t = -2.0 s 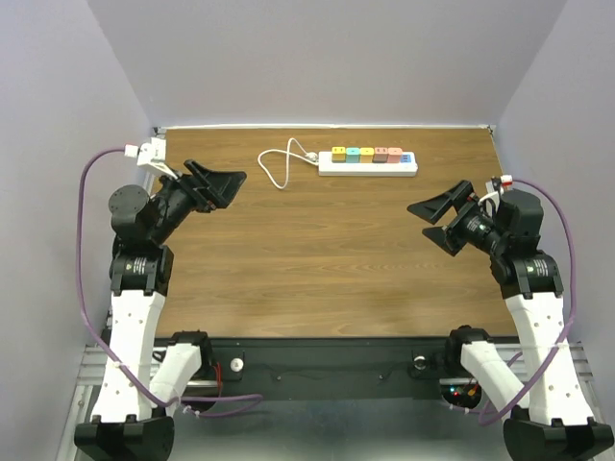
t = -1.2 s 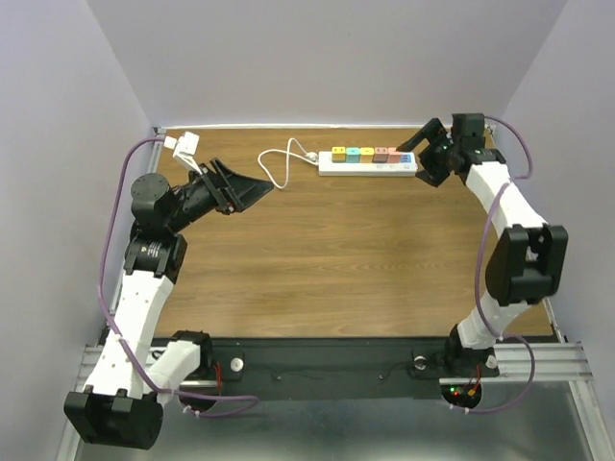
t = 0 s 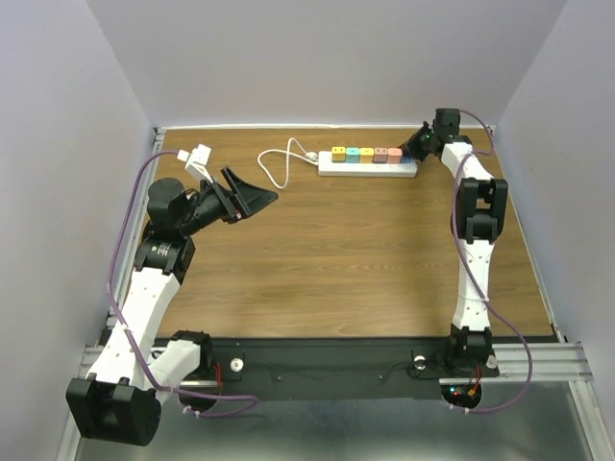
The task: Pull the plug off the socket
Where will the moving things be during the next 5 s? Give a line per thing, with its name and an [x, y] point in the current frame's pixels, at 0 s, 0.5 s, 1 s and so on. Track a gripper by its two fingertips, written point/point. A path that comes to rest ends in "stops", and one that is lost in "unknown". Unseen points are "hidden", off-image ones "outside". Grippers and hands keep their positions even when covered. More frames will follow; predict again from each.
white power strip: [368, 164] [366, 167] [351, 185] [320, 207] [313, 211] [310, 210] [325, 222] [356, 247] [361, 251] stops
salmon pink plug: [395, 155] [393, 161] [369, 188] [323, 217] [313, 223] [308, 223] [325, 235] [359, 261] [367, 266] stops
brownish pink plug: [381, 155] [380, 159] [360, 181] [322, 205] [314, 209] [310, 210] [325, 222] [356, 248] [362, 252] stops
orange-yellow plug: [366, 155] [365, 158] [350, 172] [321, 192] hidden hidden hidden hidden hidden [359, 236] [359, 236]
teal plug: [353, 155] [351, 156] [342, 165] [320, 180] hidden hidden hidden hidden hidden [357, 223] [357, 223]
yellow USB plug: [338, 154] [337, 154] [333, 157] [319, 169] hidden hidden hidden hidden hidden hidden [356, 209]
robot's left gripper: [261, 198]/[276, 194] [260, 204]/[276, 199] [261, 206]/[277, 202] [269, 191]/[294, 184] [295, 202]/[324, 205] [310, 205]/[316, 206] [309, 219]/[319, 219] [354, 249]/[364, 247] [348, 238]/[368, 233] [335, 222]/[365, 214] [366, 225]/[366, 225]
robot's right gripper: [399, 150]/[399, 150] [389, 156]/[389, 156] [364, 196]/[364, 196] [342, 224]/[356, 229] [365, 224]/[392, 233] [367, 230]/[395, 239] [366, 234]/[393, 242] [367, 239]/[395, 246] [373, 237]/[402, 246] [391, 227]/[422, 240] [403, 233]/[412, 237]

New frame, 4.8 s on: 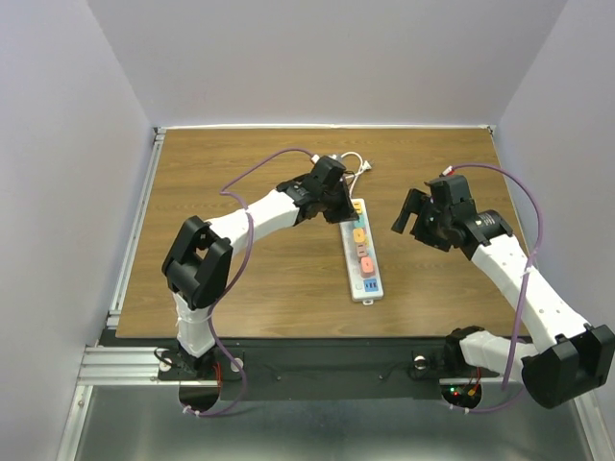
salmon pink plug: [367, 266] [367, 266] [367, 266] [367, 266] [367, 266] [368, 263] hidden [444, 246] [450, 247] [450, 241] [448, 241]
robot's left gripper: [358, 218]/[358, 218] [368, 239]/[368, 239] [376, 236]/[376, 236] [371, 234]/[371, 234] [369, 236]/[369, 236] stops
robot's right gripper: [395, 226]/[424, 238] [404, 240]/[404, 240] [392, 249]/[392, 249] [363, 265]/[386, 263] [361, 267]/[379, 264] [361, 270]/[371, 268] [360, 249]/[370, 248] [435, 240]/[445, 243] [463, 247]/[471, 251] [450, 227]/[475, 241] [383, 232]/[411, 236]

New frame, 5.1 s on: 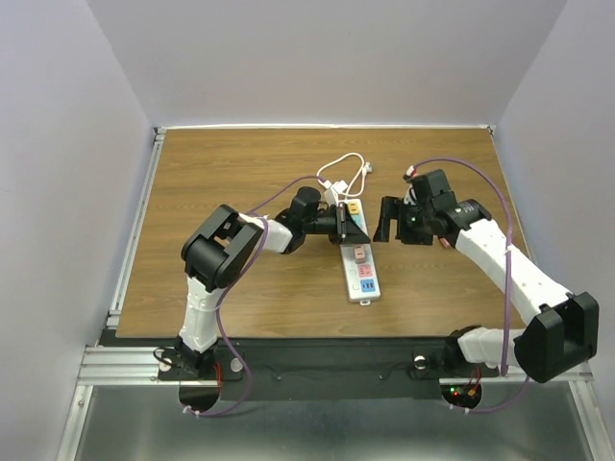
brownish pink plug: [359, 254] [359, 254] [359, 254] [359, 254] [359, 253] [372, 233] [441, 250] [448, 256] [438, 252] stops
robot's left gripper: [368, 240]/[368, 240] [369, 228]/[369, 228] [369, 216]/[369, 216] [366, 229]/[366, 229] [365, 231]/[365, 231] [364, 232]/[364, 232] [363, 231]/[363, 231] [362, 231]/[362, 231] [360, 223]/[360, 223] [353, 208]/[353, 208] [367, 210]/[367, 210]
robot's right gripper: [375, 237]/[403, 240] [358, 249]/[386, 247] [351, 248]/[379, 246] [349, 246]/[374, 244] [353, 249]/[362, 248] [366, 225]/[376, 226] [441, 242]/[451, 245] [450, 250]/[459, 254] [427, 229]/[458, 242] [387, 234]/[418, 241] [359, 237]/[389, 239]

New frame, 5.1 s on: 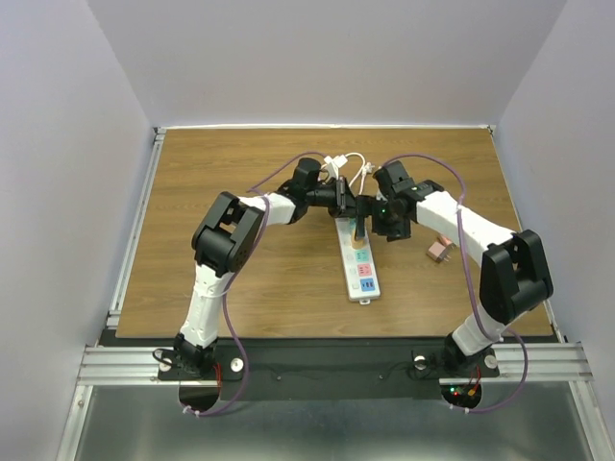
orange-yellow plug: [357, 237] [357, 237] [358, 238] [374, 232] [421, 250] [433, 257] [428, 254] stops
robot's left gripper: [368, 214]/[368, 214] [366, 221]/[366, 221] [364, 221]/[364, 221] [364, 222]/[364, 222] [363, 221]/[363, 221] [363, 218]/[363, 218] [359, 199]/[359, 199] [349, 234]/[349, 234] [359, 263]/[359, 263] stops
robot's right gripper: [355, 239]/[385, 240] [348, 239]/[369, 238] [351, 240]/[360, 240] [362, 228]/[372, 228] [425, 254]/[435, 256] [432, 253]/[443, 255] [413, 240]/[442, 245] [395, 222]/[425, 230] [359, 213]/[388, 217] [346, 225]/[373, 227] [342, 230]/[368, 230]

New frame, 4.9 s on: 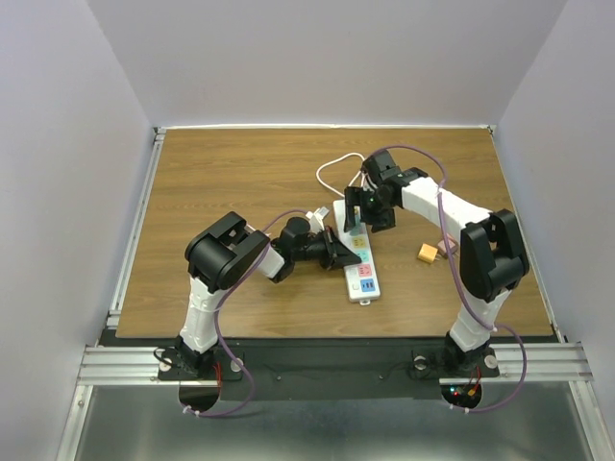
teal plug: [355, 224] [355, 224] [358, 224] [361, 221] [364, 226] [363, 231] [362, 231] [362, 207] [421, 208] [424, 226] [420, 227]
robot's right gripper: [344, 231]/[370, 232] [350, 228]/[358, 228] [352, 227]/[362, 226] [356, 224]/[365, 224] [358, 229]/[368, 229] [352, 231]/[369, 231] [356, 231]/[365, 231] [358, 202]/[368, 202] [419, 203]/[429, 206] [425, 223]/[434, 224] [393, 200]/[424, 203]

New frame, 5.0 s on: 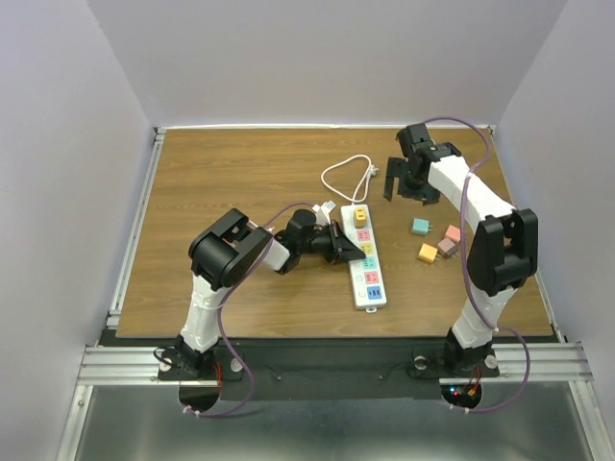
yellow USB plug: [359, 218] [359, 218] [359, 218] [358, 219] hidden hidden [436, 204] [432, 208] [428, 214] stops
robot's left gripper: [364, 255]/[364, 255] [366, 255]/[366, 255] [365, 254]/[365, 254] [364, 255]/[364, 255] [363, 256]/[363, 256] [363, 255]/[363, 255] [360, 253]/[360, 253] [364, 219]/[364, 219] [342, 191]/[342, 191] [281, 150]/[305, 150] [244, 160]/[271, 160]
robot's right gripper: [392, 200]/[424, 203] [349, 202]/[378, 201] [345, 217]/[368, 215] [352, 223]/[360, 222] [354, 203]/[363, 203] [373, 206]/[383, 206] [438, 203]/[447, 207] [433, 212]/[447, 217] [427, 186]/[458, 200] [418, 194]/[448, 207] [435, 188]/[466, 203]

